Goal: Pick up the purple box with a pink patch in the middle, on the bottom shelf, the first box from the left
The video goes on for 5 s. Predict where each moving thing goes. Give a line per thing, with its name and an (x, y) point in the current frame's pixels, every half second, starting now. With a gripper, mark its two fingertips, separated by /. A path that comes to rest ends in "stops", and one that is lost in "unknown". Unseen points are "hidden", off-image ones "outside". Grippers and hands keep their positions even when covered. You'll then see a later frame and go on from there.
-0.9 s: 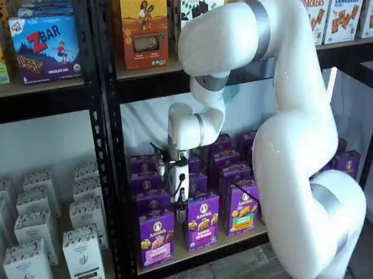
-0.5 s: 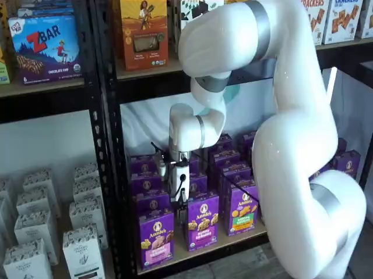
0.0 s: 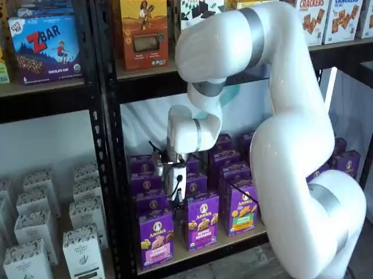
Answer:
white gripper with black fingers: (179, 220)/(174, 210) (173, 219)/(169, 209) (170, 221)/(166, 211) (168, 225)/(164, 214) (166, 229)/(162, 219) (165, 232)/(161, 222) (165, 235)/(161, 224) (164, 236)/(160, 226) (164, 237)/(161, 227) (165, 236)/(162, 229) (166, 235)/(163, 230)

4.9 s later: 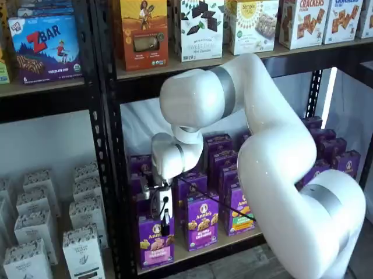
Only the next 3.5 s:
purple box with pink patch: (156, 240) (157, 241) (158, 242) (158, 242) (160, 244) (163, 244) (169, 243) (175, 243)
white gripper with black fingers: (166, 235)/(163, 230) (166, 235)/(163, 230) (166, 235)/(164, 230) (166, 235)/(164, 230) (168, 235)/(166, 230) (171, 234)/(169, 229) (178, 234)/(175, 228) (184, 233)/(181, 228)

